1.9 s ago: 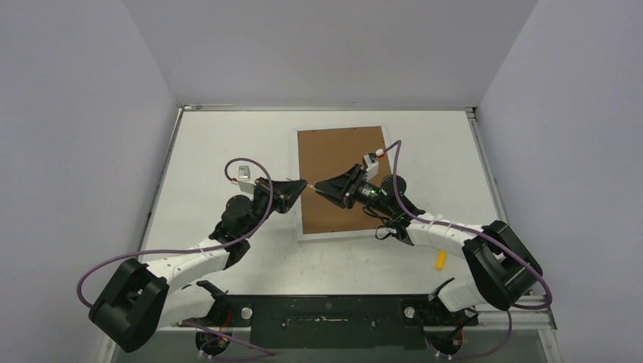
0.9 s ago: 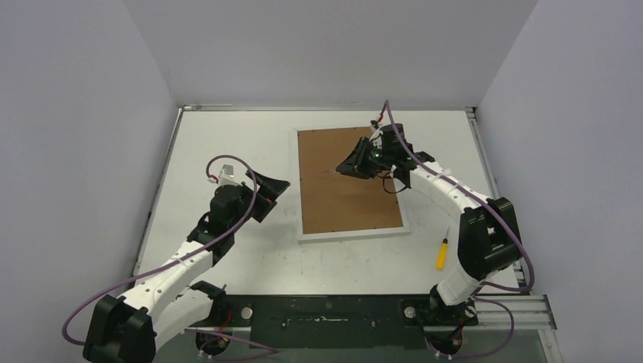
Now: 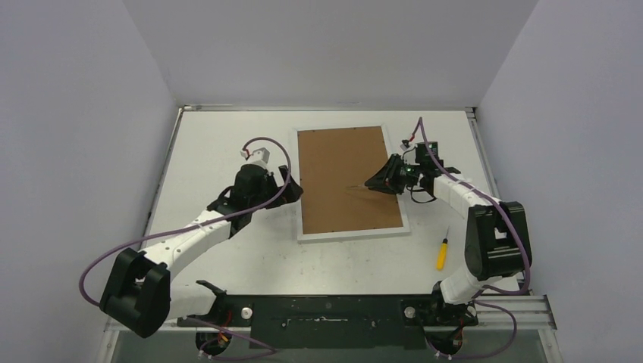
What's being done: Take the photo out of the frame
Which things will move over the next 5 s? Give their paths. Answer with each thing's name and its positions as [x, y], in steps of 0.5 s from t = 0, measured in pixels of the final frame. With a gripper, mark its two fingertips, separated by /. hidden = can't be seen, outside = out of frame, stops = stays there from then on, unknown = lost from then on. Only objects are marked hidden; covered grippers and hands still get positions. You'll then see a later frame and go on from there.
white picture frame with brown backing: [347, 180] [347, 180] [347, 180] [347, 180] [346, 188] [342, 198] stops
thin clear-handled screwdriver: [368, 185] [364, 187] [364, 185] [362, 186] [344, 198] [332, 198] [324, 196] [318, 196] stops
robot's left gripper: [277, 195]/[301, 189] [288, 190]/[303, 188] [291, 196]/[300, 195] [295, 196]/[300, 196] [296, 208]/[300, 208] [290, 214]/[302, 214] [278, 199]/[287, 195] [283, 197]/[287, 194] stops
robot's right gripper: [366, 185]/[368, 187] [365, 186]/[367, 189] [366, 183]/[368, 185] [364, 184]/[367, 186] [344, 196]/[347, 198] [333, 195]/[336, 196] [322, 193]/[324, 195] stops

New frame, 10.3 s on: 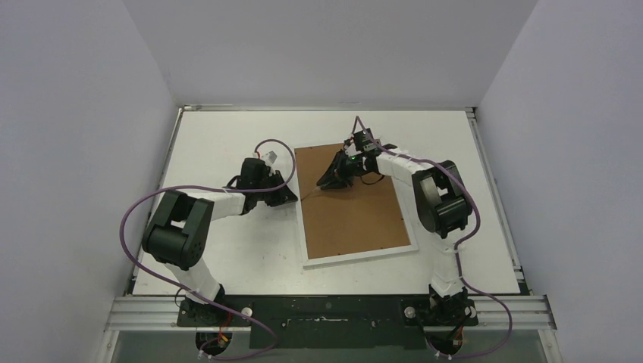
white picture frame with brown backing: [349, 199] [349, 199] [349, 198] [352, 196] [355, 196] [355, 196] [355, 196] [353, 199] [347, 207] [344, 213] [344, 213]
thin clear-handled screwdriver: [318, 187] [314, 188] [310, 195] [314, 197] [331, 190] [349, 193] [376, 188] [388, 187] [379, 194] [392, 205] [412, 223]
robot's left gripper: [296, 199]/[298, 198] [296, 199]/[298, 198] [296, 198]/[297, 197] [298, 198]/[299, 197] [297, 195]/[301, 194] [292, 179]/[305, 176] [294, 176]/[306, 173] [298, 177]/[302, 176] [284, 200]/[288, 198] [275, 198]/[287, 191] [274, 197]/[287, 190]
robot's right gripper: [316, 186]/[319, 188] [311, 187]/[314, 189] [298, 204]/[302, 206] [308, 200]/[312, 202] [327, 190]/[330, 191] [351, 188]/[354, 188] [391, 181]/[395, 182] [385, 185]/[389, 186] [370, 197]/[373, 197] [396, 200]/[401, 202] [429, 222]/[432, 225]

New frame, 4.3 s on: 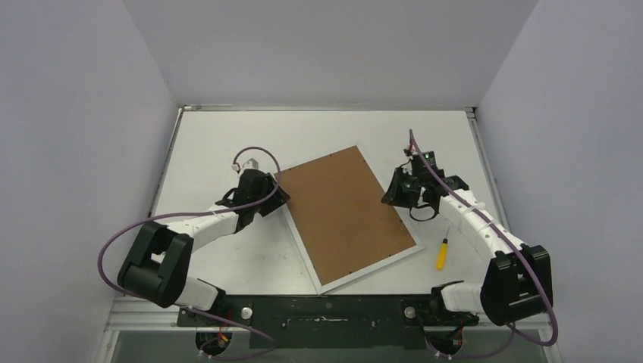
white picture frame with brown backing: [344, 213] [344, 213] [344, 213] [341, 211] [339, 208] [335, 204] [332, 198] [332, 197] [332, 197] [334, 199] [349, 210]
thin clear-handled screwdriver: [386, 200] [406, 217] [426, 235] [421, 234] [415, 232] [414, 223] [416, 206] [415, 198] [413, 211] [412, 210] [395, 194]
robot's left gripper: [278, 203]/[288, 197] [273, 195]/[285, 188] [278, 199]/[290, 193] [281, 194]/[293, 188] [282, 195]/[293, 190] [291, 205]/[302, 200] [292, 207]/[303, 202] [254, 172]/[263, 166] [243, 157]/[245, 155] [255, 165]/[256, 163] [266, 188]/[268, 186]
robot's right gripper: [383, 201]/[387, 202] [424, 211]/[429, 214] [432, 239]/[436, 243] [423, 250]/[427, 253] [414, 238]/[417, 241] [411, 227]/[414, 230] [410, 210]/[413, 213] [411, 201]/[415, 203] [406, 219]/[410, 221] [405, 222]/[409, 224] [396, 195]/[400, 197]

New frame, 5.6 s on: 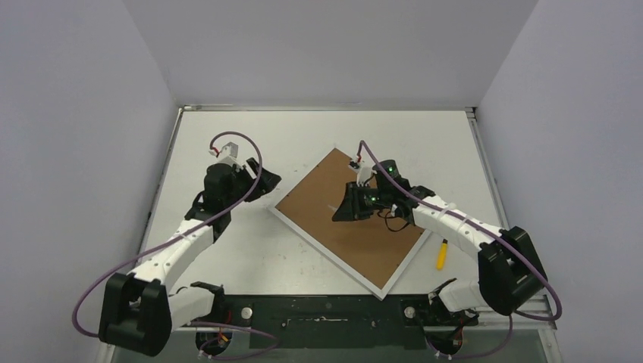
thin clear-handled screwdriver: [343, 214] [328, 214] [323, 211] [322, 209] [321, 204] [321, 199] [320, 198] [319, 199] [318, 199] [315, 198] [314, 194]
robot's left gripper: [265, 184]/[279, 177] [293, 198]/[304, 195] [302, 203]/[309, 201] [301, 206]/[306, 202] [304, 204]/[306, 197] [304, 196]/[304, 195] [302, 200]/[299, 188] [303, 200]/[302, 195] [304, 193]/[303, 192] [302, 192]/[301, 191] [301, 188]/[301, 187]
robot's right gripper: [334, 218]/[337, 218] [318, 224]/[320, 222] [316, 216]/[319, 215] [315, 214]/[318, 213] [314, 207]/[317, 205] [315, 202]/[318, 200] [316, 203]/[319, 201] [314, 207]/[316, 204] [309, 207]/[317, 200] [307, 204]/[322, 197] [319, 190]/[330, 203]

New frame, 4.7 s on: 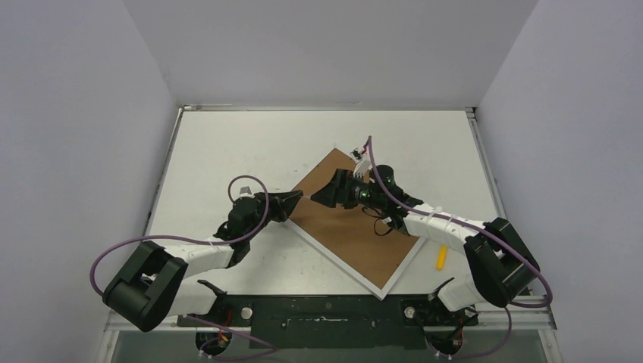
thin clear-handled screwdriver: [314, 198] [314, 191] [313, 188] [313, 188] [312, 188] [315, 186] [326, 185] [316, 203] [302, 207] [298, 203] [297, 200]
robot's left gripper: [301, 192]/[301, 191] [298, 183]/[298, 182] [298, 178]/[297, 177] [297, 178]/[297, 177] [296, 178]/[296, 177] [295, 181]/[294, 176] [274, 196]/[279, 181] [268, 213]/[275, 203] [264, 217]/[270, 207] [262, 217]/[266, 211] [266, 215]/[268, 213]
robot's right gripper: [312, 197]/[327, 196] [317, 188]/[326, 205] [314, 183]/[316, 193] [312, 186]/[314, 195] [313, 187]/[314, 192] [315, 184]/[316, 188] [330, 184]/[332, 186] [312, 203]/[315, 203] [305, 197]/[307, 198] [298, 198]/[300, 198] [296, 199]/[298, 200]

